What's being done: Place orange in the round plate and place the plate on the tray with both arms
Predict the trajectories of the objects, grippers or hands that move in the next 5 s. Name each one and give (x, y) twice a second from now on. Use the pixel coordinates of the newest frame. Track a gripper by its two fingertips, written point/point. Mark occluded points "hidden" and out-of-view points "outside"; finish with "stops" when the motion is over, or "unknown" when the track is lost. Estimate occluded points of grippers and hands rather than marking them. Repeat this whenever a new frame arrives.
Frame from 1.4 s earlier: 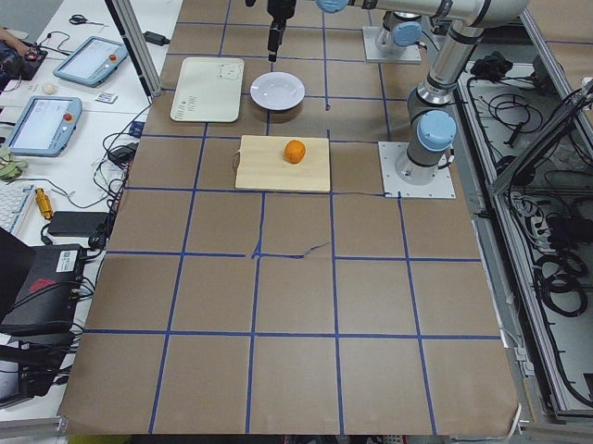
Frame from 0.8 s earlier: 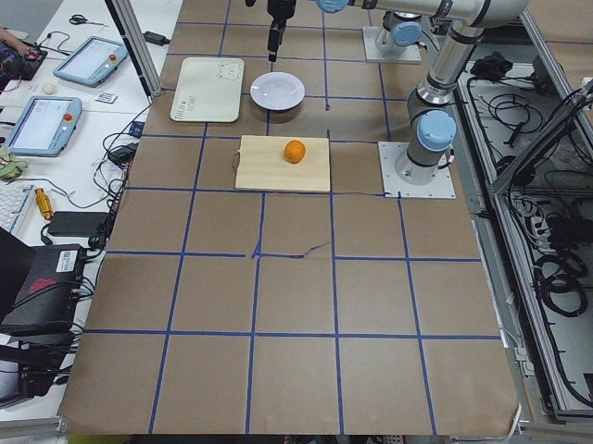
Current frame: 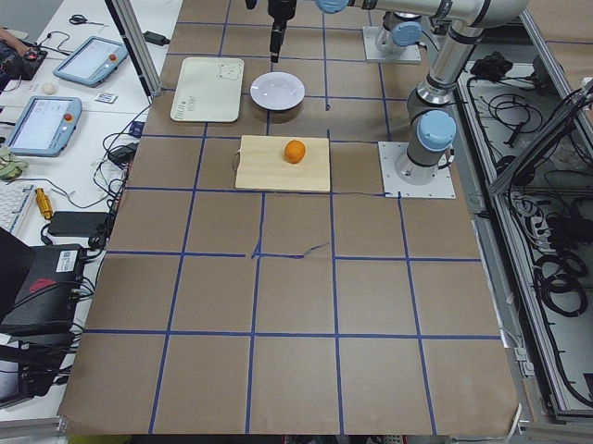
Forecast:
orange: (295, 151) (295, 151) (295, 151) (295, 151) (295, 151) (293, 150) (291, 150) (290, 142) (288, 118) (287, 94) (283, 84)
robot's left gripper: (275, 63)/(279, 46) (278, 68)/(279, 50) (280, 72)/(281, 54) (286, 79)/(287, 61) (301, 119)/(305, 101) (298, 152)/(306, 136) (296, 159)/(304, 145) (289, 155)/(295, 143) (286, 128)/(287, 115) (296, 96)/(292, 84) (296, 90)/(290, 78)

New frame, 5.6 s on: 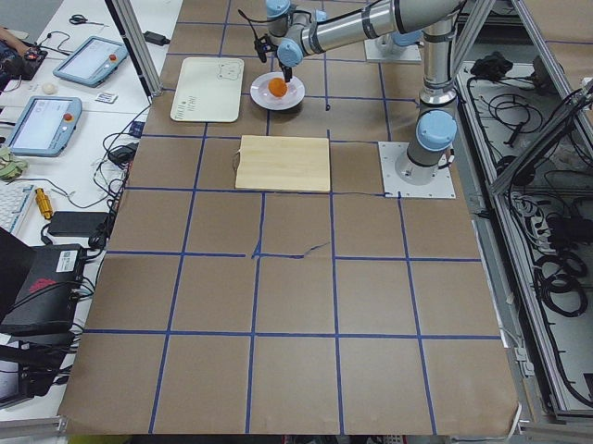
orange: (277, 87) (278, 87) (279, 88) (281, 87) (283, 86) (284, 86) (284, 86) (283, 87) (279, 87) (264, 90) (246, 87)
white round plate: (277, 91) (277, 91) (277, 91) (277, 91) (277, 91) (277, 91) (277, 91) (277, 91) (275, 90) (268, 87) (251, 81)
robot's left gripper: (288, 81)/(283, 68) (287, 67)/(282, 50) (289, 43)/(290, 25) (286, 43)/(291, 25) (270, 55)/(277, 40) (270, 58)/(275, 40) (278, 59)/(281, 41) stops
robot's right gripper: outside outside (265, 15)/(264, 6) (268, 52)/(270, 46) (271, 69)/(274, 64) (276, 78)/(278, 73) (278, 83)/(280, 79) (280, 86)/(280, 83) (280, 86)/(280, 85) (273, 80)/(273, 80) (264, 73)/(265, 72)

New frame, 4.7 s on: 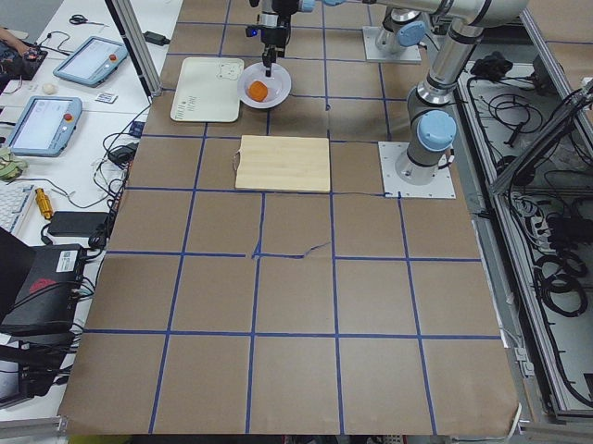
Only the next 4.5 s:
orange: (258, 91) (237, 83) (221, 80) (217, 82) (216, 81) stops
white round plate: (264, 85) (241, 78) (222, 75) (211, 79) stops
robot's right gripper: (269, 77)/(270, 77) (255, 68)/(256, 67) (227, 67)/(227, 67) (219, 73)/(219, 73) (218, 71)/(220, 71) (216, 50)/(224, 47) (228, 18)/(235, 12) outside outside outside

